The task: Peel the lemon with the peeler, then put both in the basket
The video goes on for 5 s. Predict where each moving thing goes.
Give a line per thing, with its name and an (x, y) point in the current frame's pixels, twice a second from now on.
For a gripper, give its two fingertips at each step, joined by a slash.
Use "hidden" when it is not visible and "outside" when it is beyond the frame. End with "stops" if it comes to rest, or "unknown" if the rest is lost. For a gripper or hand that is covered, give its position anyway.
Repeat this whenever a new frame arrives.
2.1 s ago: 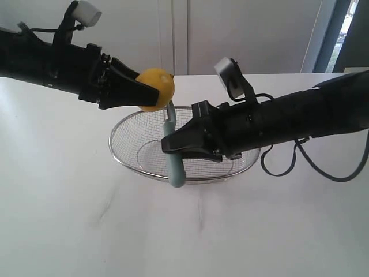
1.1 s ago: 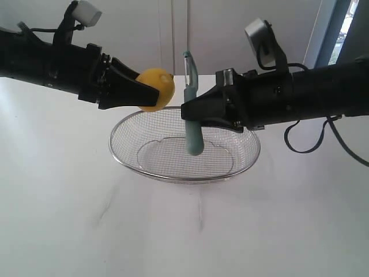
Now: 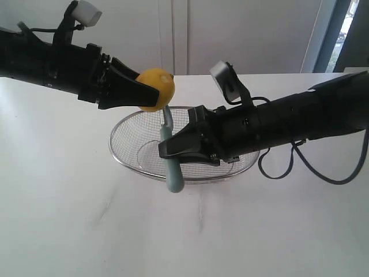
teal peeler: (169, 145) (169, 141) (178, 125) (187, 109) (201, 95) (218, 83) (217, 92) (207, 116) (207, 138) (211, 145) (198, 150)
robot's right gripper: (158, 152)/(166, 158) (158, 148)/(166, 153) (174, 120)/(182, 127) (177, 109)/(184, 116) (187, 108)/(196, 114) (208, 87)/(219, 91) (214, 97)/(225, 100) (195, 127)/(207, 126) (200, 147)/(211, 144) (204, 152)/(215, 149) (203, 156)/(218, 152)

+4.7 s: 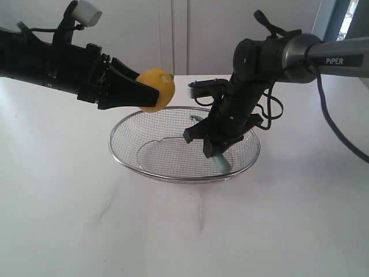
yellow lemon: (155, 90) (155, 90) (155, 90) (155, 90) (155, 90) (155, 90) (155, 90) (155, 90) (155, 91) (147, 99) (136, 110)
teal peeler: (211, 146) (189, 153) stops
robot's left gripper: (157, 93)/(160, 99) (157, 93)/(160, 99) (157, 93)/(160, 99) (157, 93)/(160, 99) (157, 93)/(160, 99) (157, 93)/(160, 99) (157, 93)/(160, 99) (157, 94)/(160, 99) (157, 94)/(160, 99) (146, 110)/(156, 110) (128, 108)/(146, 107)
robot's right gripper: (205, 155)/(216, 152) (203, 156)/(218, 152) (203, 156)/(219, 153) (210, 150)/(212, 149) (213, 146)/(213, 146) (246, 140)/(246, 140) (306, 141)/(306, 141) (315, 141)/(315, 141) stops

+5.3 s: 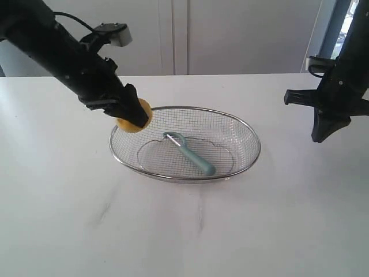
yellow lemon: (134, 115) (131, 110) (134, 118) (144, 137) (148, 145) (148, 149) stops
robot's left gripper: (125, 116)/(148, 122) (120, 101)/(145, 115) (128, 110)/(152, 125) (138, 136)/(161, 150) (139, 138)/(162, 152) (137, 136)/(165, 153) (137, 136)/(166, 153) (136, 136)/(166, 153) (133, 126)/(151, 135) (121, 126)/(122, 127) (50, 123)/(52, 123)

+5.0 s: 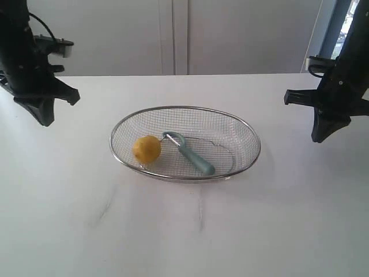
robot's left gripper: (50, 123)/(52, 123) (35, 122)/(38, 122) (25, 122)/(28, 122) (3, 130)/(6, 130) outside outside outside outside outside outside outside
robot's right gripper: (315, 141)/(315, 141) (315, 141)/(315, 141) (315, 141)/(315, 141) (315, 141)/(315, 141) (311, 131)/(311, 131) (307, 113)/(307, 113) (306, 108)/(306, 108) (306, 108)/(306, 108) (306, 108)/(306, 108) (306, 107)/(306, 107) (305, 103)/(305, 103)

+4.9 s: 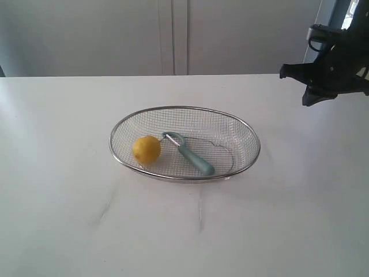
robot's right gripper: (305, 104)/(305, 104) (305, 103)/(305, 103) (305, 103)/(305, 103) (308, 119)/(308, 119) (323, 119)/(323, 119) (336, 119)/(336, 119) (357, 151)/(357, 151) outside outside outside outside

